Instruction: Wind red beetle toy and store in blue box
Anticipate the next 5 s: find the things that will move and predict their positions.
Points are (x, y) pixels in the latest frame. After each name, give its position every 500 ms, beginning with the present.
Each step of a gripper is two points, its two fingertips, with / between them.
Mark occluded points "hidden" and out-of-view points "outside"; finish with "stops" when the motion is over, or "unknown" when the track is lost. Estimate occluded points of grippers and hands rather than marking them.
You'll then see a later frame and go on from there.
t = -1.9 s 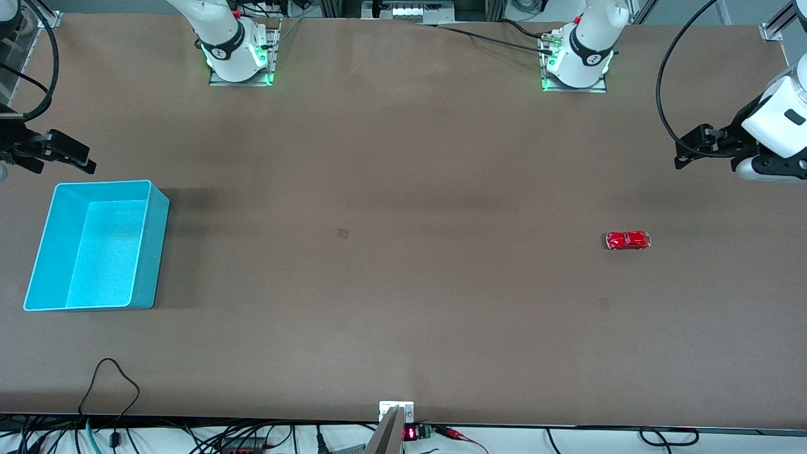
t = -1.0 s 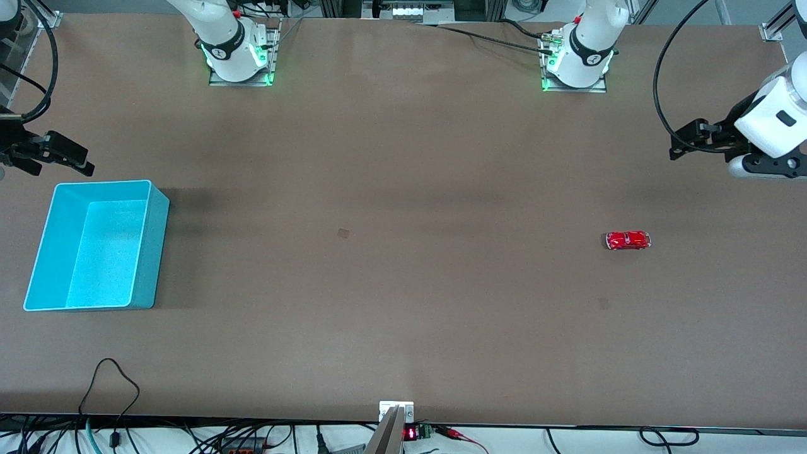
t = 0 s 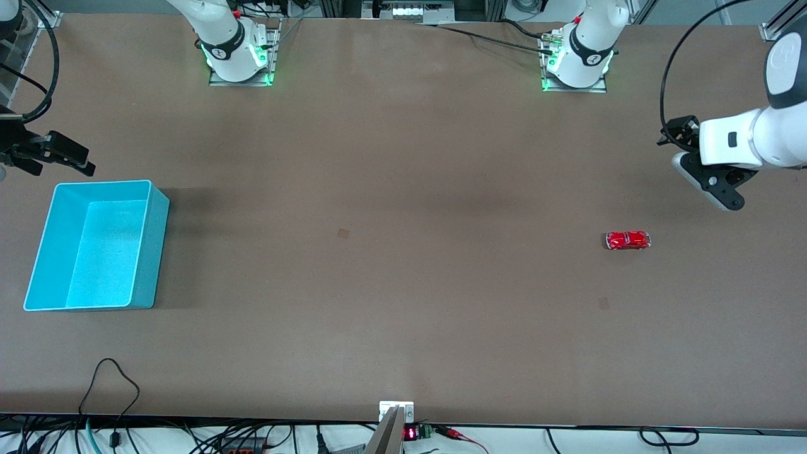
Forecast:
red beetle toy car: (627, 240) (627, 240) (627, 240) (627, 240) (627, 240) (627, 240) (634, 239) (641, 239) (652, 238) (664, 238) (668, 238)
robot's left gripper: (663, 142)/(695, 172) (665, 191)/(681, 226) (645, 218)/(655, 251) (636, 227)/(644, 258) (634, 227)/(639, 252) (632, 232)/(635, 246) (630, 231)/(633, 245) (639, 230)/(641, 244) (656, 230)/(658, 243) (669, 230)/(672, 243) (672, 230)/(675, 243)

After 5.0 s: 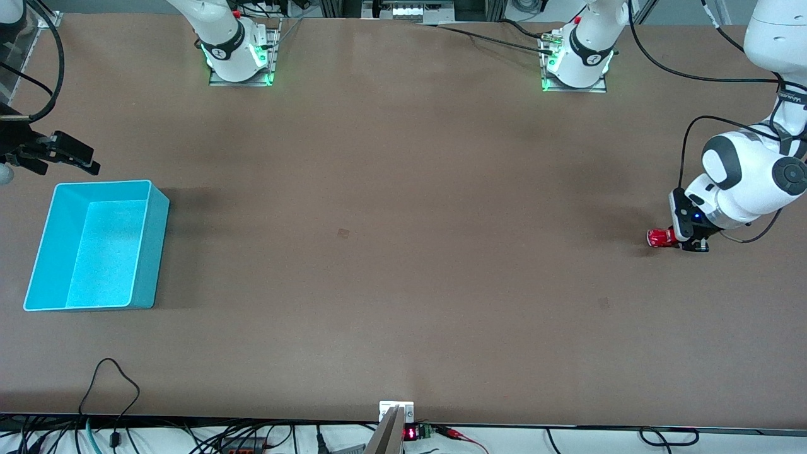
red beetle toy car: (668, 238) (669, 238) (674, 238) (661, 238) (574, 237) (436, 233) (305, 230) (214, 228) (189, 227) stops
robot's left gripper: (673, 230)/(676, 243) (674, 230)/(677, 243) (680, 230)/(683, 243) (682, 226)/(687, 246) (690, 217)/(697, 249) (705, 202)/(714, 235) (715, 184)/(730, 217) (721, 176)/(739, 209) (724, 166)/(745, 198) (708, 150)/(736, 177) (657, 141)/(697, 154)
robot's right gripper: (48, 170)/(95, 171) (48, 170)/(95, 171) (48, 170)/(95, 171) (48, 170)/(95, 170) (48, 170)/(95, 170) (48, 170)/(95, 170) (48, 170)/(95, 170) (48, 170)/(96, 170) (50, 171)/(97, 171) (63, 175)/(110, 174) (91, 190)/(136, 187)

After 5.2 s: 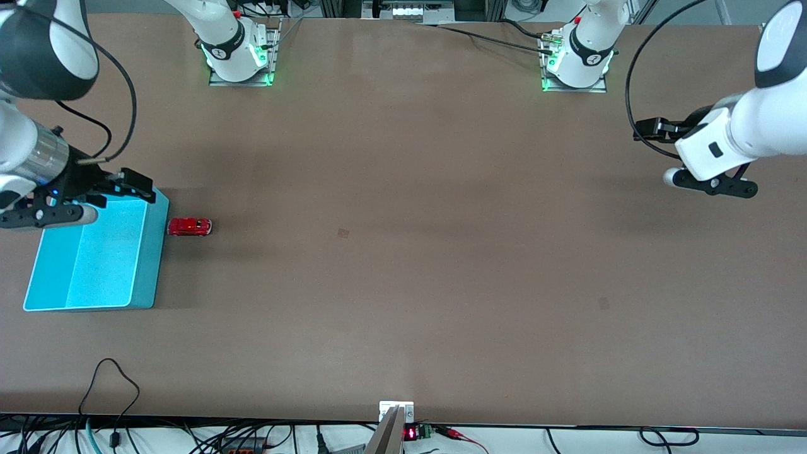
red beetle toy car: (189, 227) (189, 227) (189, 227) (189, 227) (189, 227) (189, 227) (189, 227) (175, 237) (157, 248) (135, 255) (106, 246)
robot's left gripper: (640, 135)/(685, 143) (646, 146)/(694, 152) (661, 177)/(711, 178) (655, 166)/(705, 167) (653, 160)/(702, 161) (655, 160)/(705, 161) (662, 160)/(712, 161) stops
robot's right gripper: (105, 202)/(150, 197) (133, 242)/(172, 227) (157, 243)/(181, 215) (176, 240)/(184, 206) (188, 243)/(190, 212) (190, 240)/(192, 210) (192, 236)/(193, 219) (195, 245)/(199, 230) (166, 269)/(182, 256) (129, 257)/(147, 251) (99, 249)/(117, 245)

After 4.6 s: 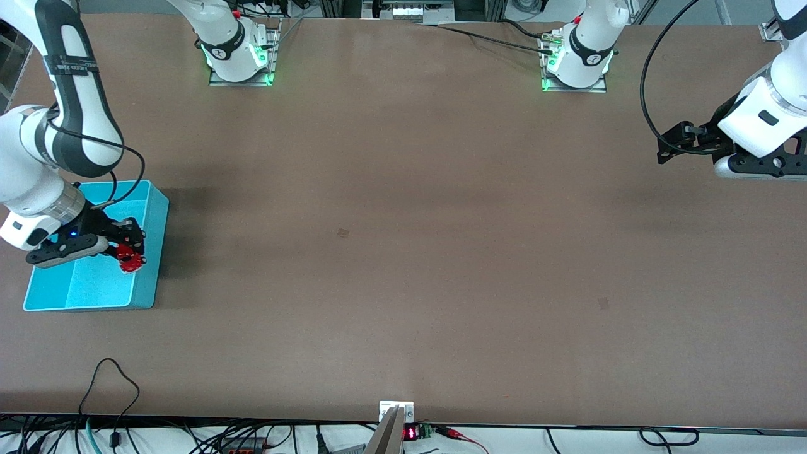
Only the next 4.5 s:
red beetle toy car: (127, 252) (101, 245) (120, 242) stops
robot's left gripper: (662, 158)/(712, 160) (662, 157)/(712, 158) (661, 153)/(710, 154) (663, 142)/(714, 143) (665, 142)/(716, 143) (669, 142)/(720, 143) (668, 150)/(721, 152) stops
robot's right gripper: (123, 256)/(141, 250) (95, 246)/(113, 243) (111, 246)/(128, 244) (111, 246)/(128, 245) (88, 250)/(122, 248) (76, 254)/(112, 249) (87, 241)/(127, 235) (93, 205)/(136, 202) (51, 176)/(97, 176) (53, 173)/(100, 175)

